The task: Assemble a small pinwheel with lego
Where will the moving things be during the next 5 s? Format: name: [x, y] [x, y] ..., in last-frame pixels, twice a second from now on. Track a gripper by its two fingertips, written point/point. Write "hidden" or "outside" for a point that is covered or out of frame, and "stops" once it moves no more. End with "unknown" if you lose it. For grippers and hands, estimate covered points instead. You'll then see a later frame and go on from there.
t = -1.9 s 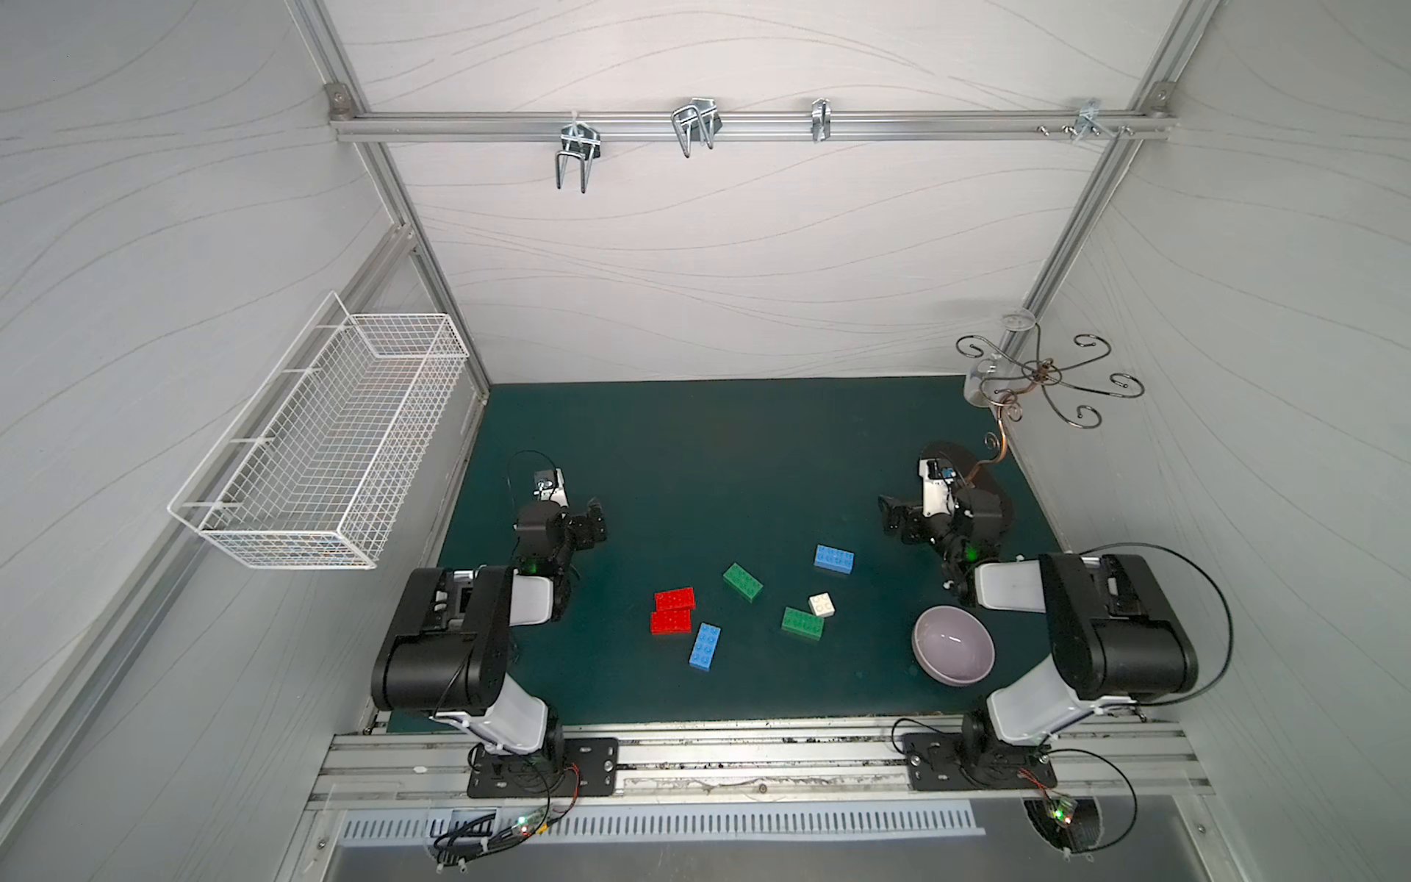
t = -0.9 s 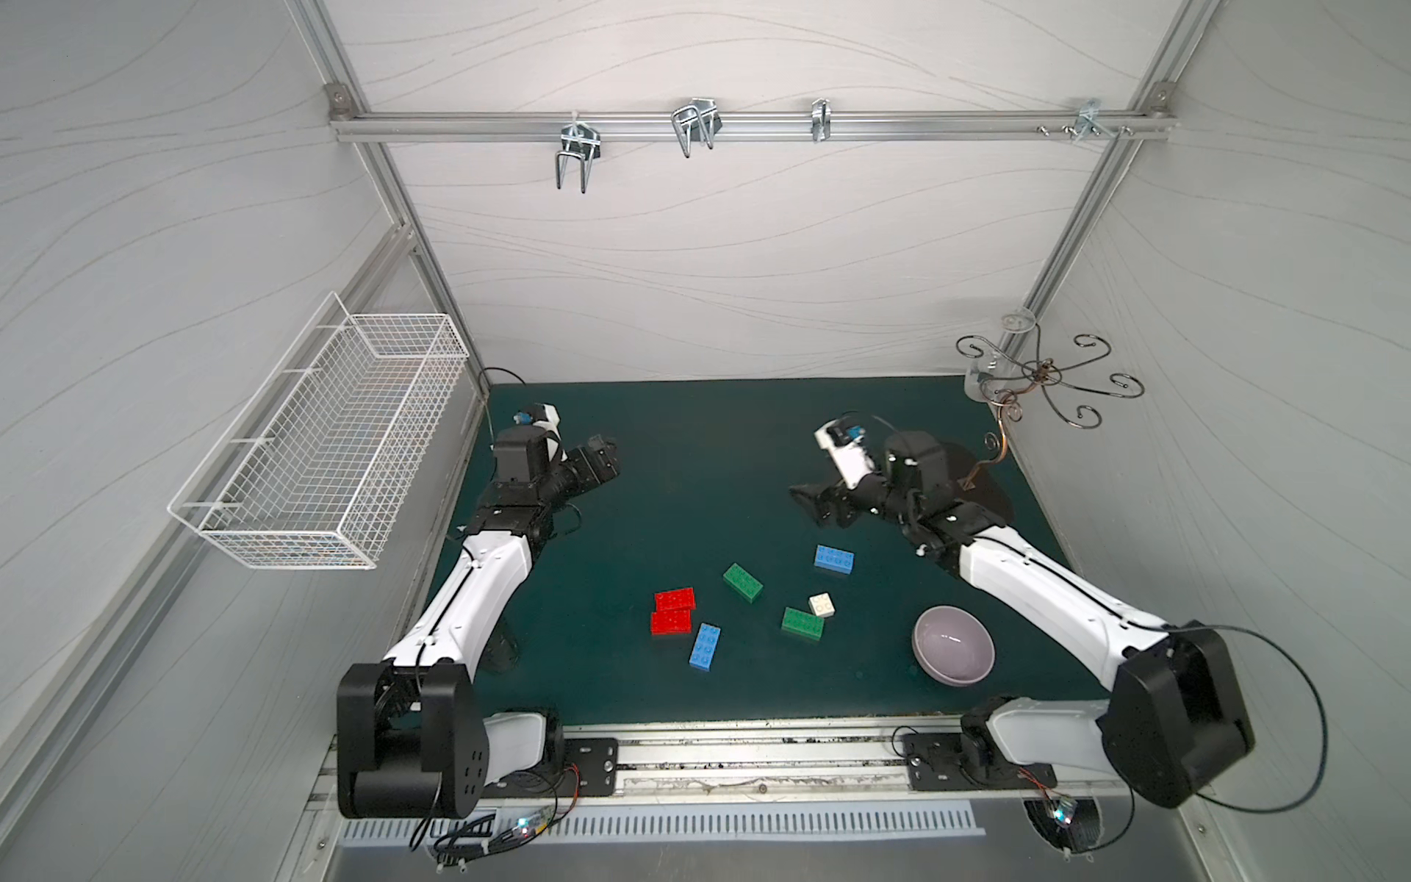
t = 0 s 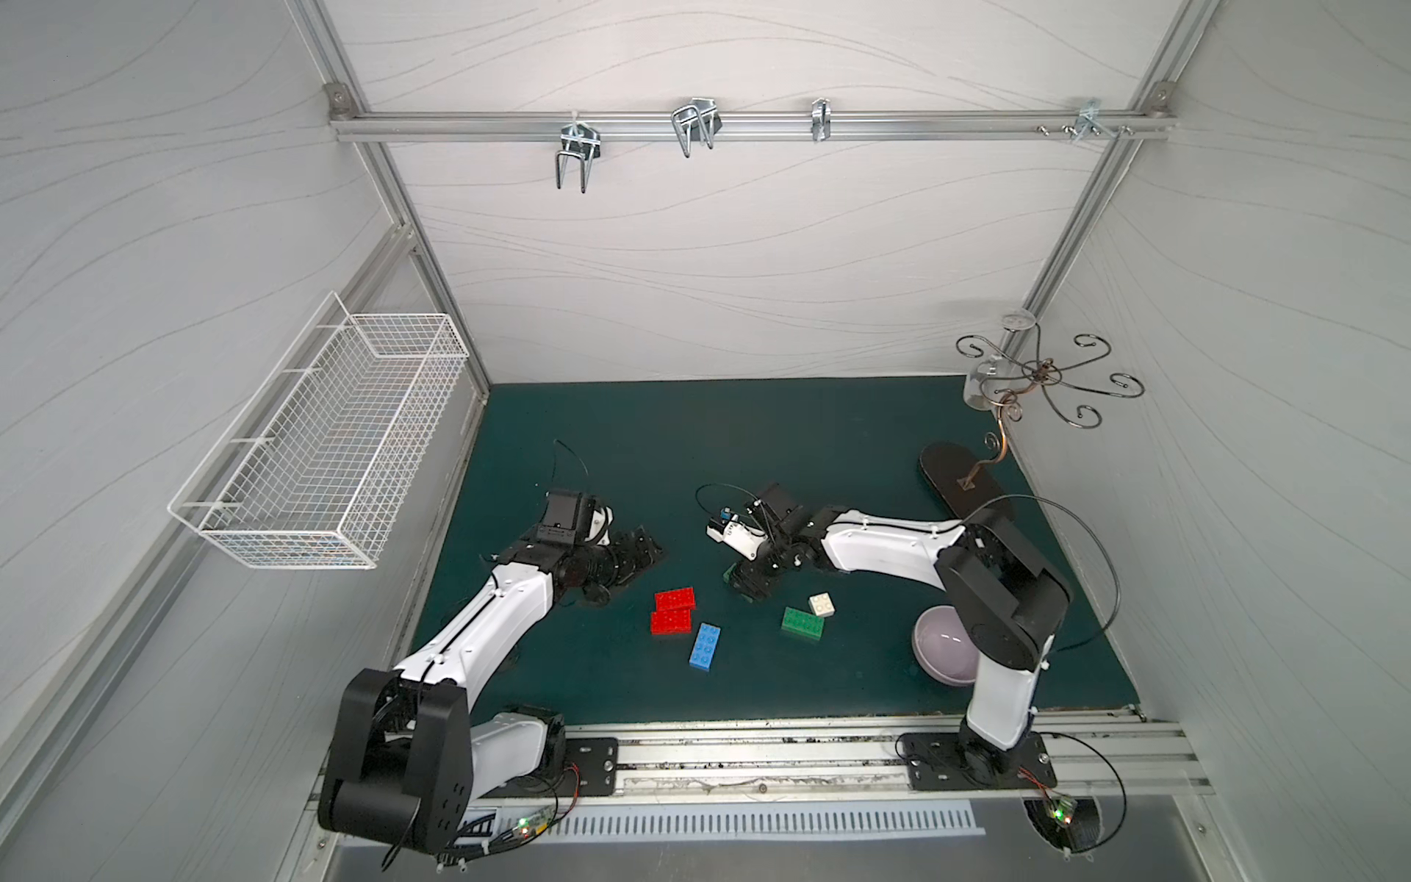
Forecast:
green lego brick: [743, 582] [734, 566] [716, 554] stops
green lego brick: [802, 624] [802, 624] [802, 624] [802, 624] [802, 624] [802, 624] [798, 619] [781, 589] [759, 559] [749, 555] [747, 553]
left gripper: [655, 564]/[661, 545] [648, 558]/[658, 538] [641, 552]/[653, 532] [658, 553]/[672, 533] [690, 570]/[707, 547] [695, 576]/[714, 553] [683, 576]/[708, 548] [668, 570]/[696, 533] [658, 561]/[682, 521] stops
right gripper: [747, 598]/[730, 578] [744, 578]/[728, 559] [722, 564]/[714, 545] [733, 552]/[723, 537] [794, 601]/[777, 588] [806, 631]/[794, 612] [801, 631]/[793, 610] [784, 598]/[778, 578] [762, 569]/[759, 548] stops

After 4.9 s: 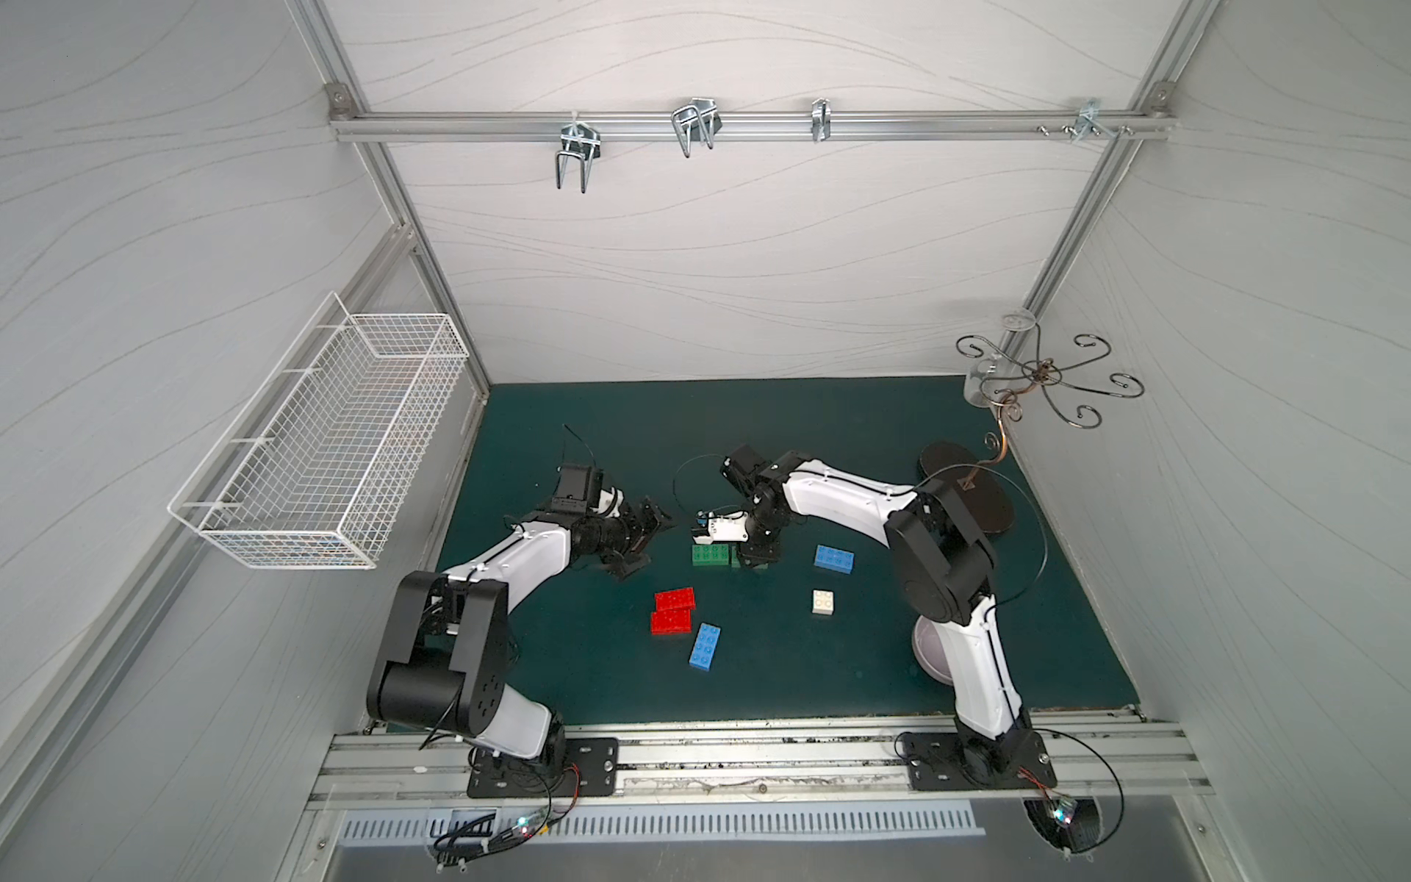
blue lego brick: [705, 646] [705, 646] [705, 646] [705, 646] [705, 646] [710, 646] [727, 631] [737, 617] stops
left gripper: [648, 560]/[672, 520] [648, 562]/[674, 522] [656, 571]/[681, 536] [674, 590]/[696, 566] [683, 622]/[714, 609] [691, 650]/[739, 643] [713, 635]/[762, 621] [682, 594]/[717, 563] [650, 576]/[679, 537] stops
right gripper: [752, 567]/[750, 545] [750, 565]/[748, 545] [760, 568]/[752, 546] [782, 574]/[762, 549] [804, 576]/[777, 549] [819, 580]/[792, 554] [826, 593]/[798, 567] [783, 620]/[770, 595] [745, 634]/[744, 609] stops

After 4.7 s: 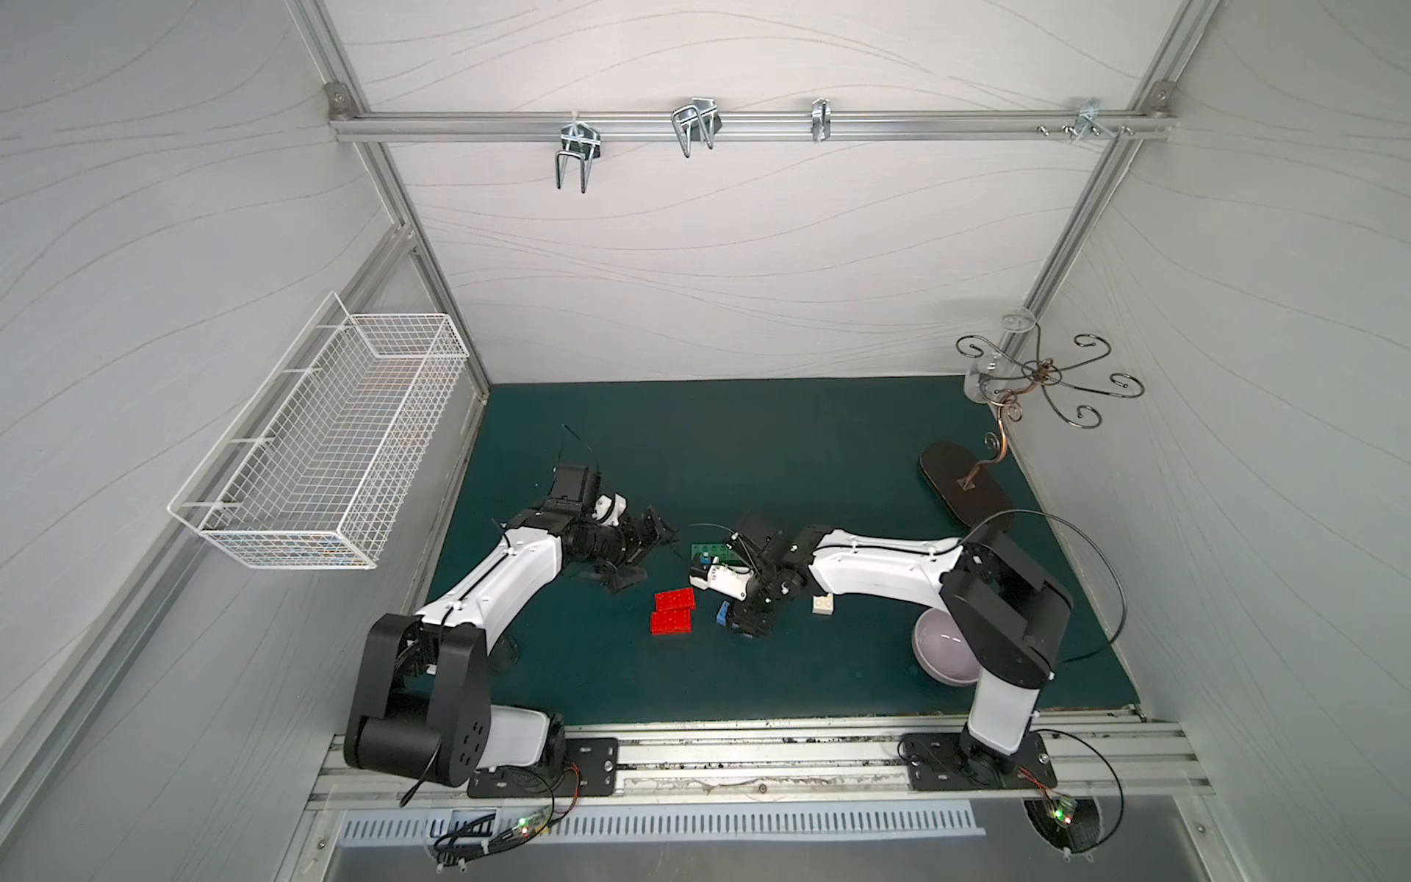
blue lego brick: [734, 617] [734, 615] [733, 560] [732, 530] [732, 535] stops
left gripper: [648, 576]/[675, 536] [648, 576]/[675, 534] [658, 559]/[680, 517] [670, 550]/[688, 508] stops
right gripper: [741, 633]/[741, 606] [743, 631]/[743, 606] [743, 574]/[743, 551] [743, 542]/[743, 520] [743, 545]/[743, 524] stops

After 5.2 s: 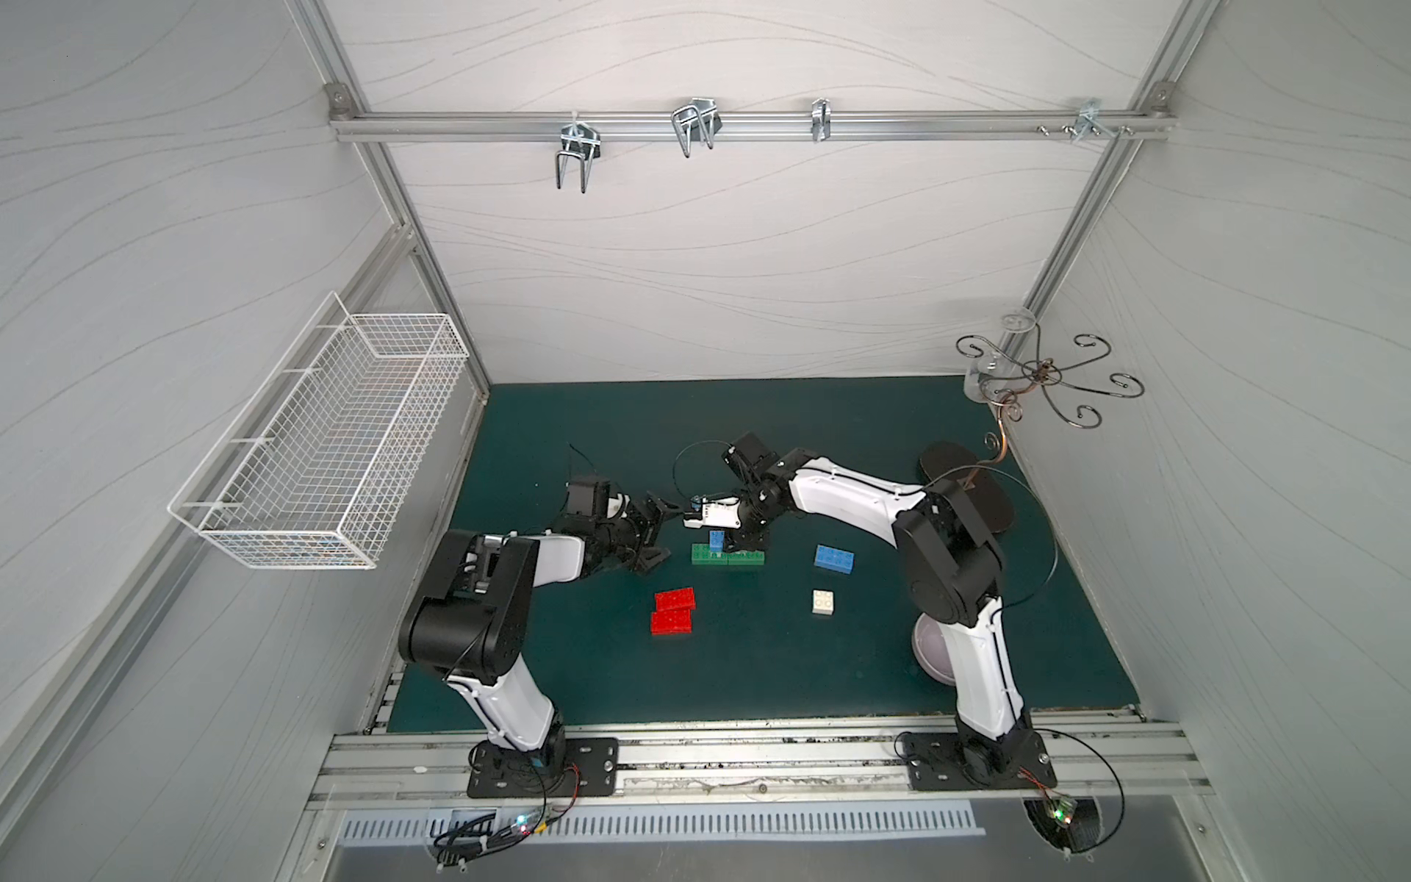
blue lego brick: [833, 560] [833, 560] [833, 560] [833, 560] [830, 555] [818, 538] [805, 536] stops
left gripper: [670, 553]/[686, 512] [666, 558]/[683, 516] [739, 461]/[747, 448] [773, 523]/[789, 517] [785, 525]/[800, 521] [779, 525]/[799, 521] [757, 513]/[797, 511] [777, 525]/[816, 520] stops
right gripper: [736, 551]/[736, 531] [743, 542]/[732, 527] [849, 494]/[822, 472] [844, 567]/[818, 551] [839, 576]/[816, 557] [837, 531]/[813, 516] [872, 502]/[851, 489] [880, 529]/[862, 518] [882, 548]/[864, 535] stops

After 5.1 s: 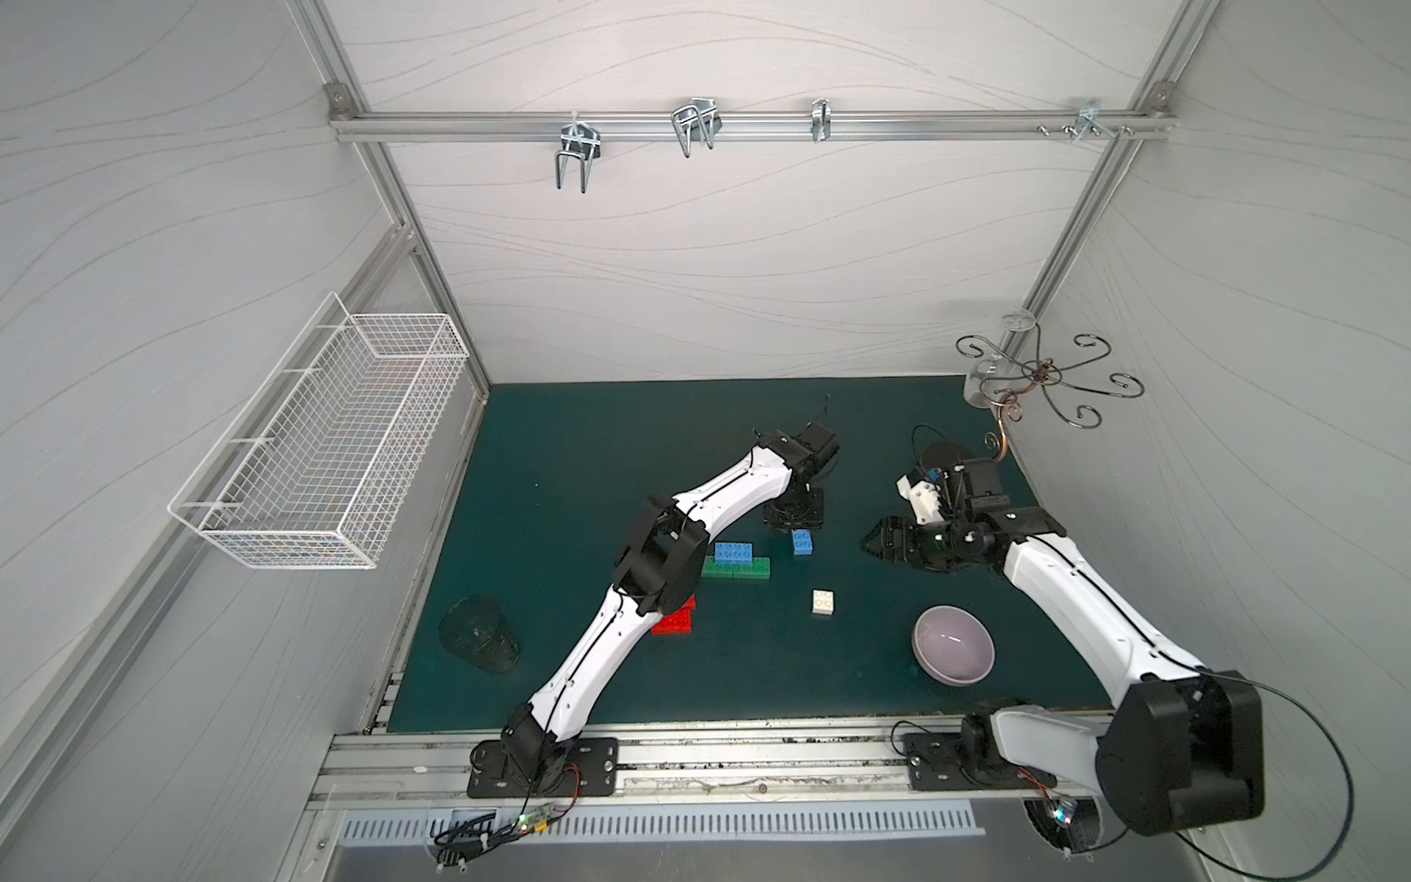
blue lego brick: [800, 538] [752, 526] [701, 516] [698, 517] [696, 516] [694, 516] [688, 516] [696, 527] [705, 537] stops
left gripper: [787, 529]/[816, 527] [737, 515]/[768, 512] [686, 505]/[717, 503] [683, 507]/[713, 505] [681, 502]/[712, 500] [681, 501]/[712, 498] [672, 501]/[703, 498] [681, 511]/[712, 509] [690, 522]/[720, 520] stops
right gripper: [880, 558]/[862, 545] [864, 566]/[845, 553] [836, 579]/[816, 568] [827, 580]/[806, 569] [821, 582]/[799, 571] [814, 587]/[791, 576] [776, 622]/[739, 600] [762, 623]/[725, 606] [748, 624]/[711, 613] [743, 611]/[697, 591] [741, 609]/[695, 589]

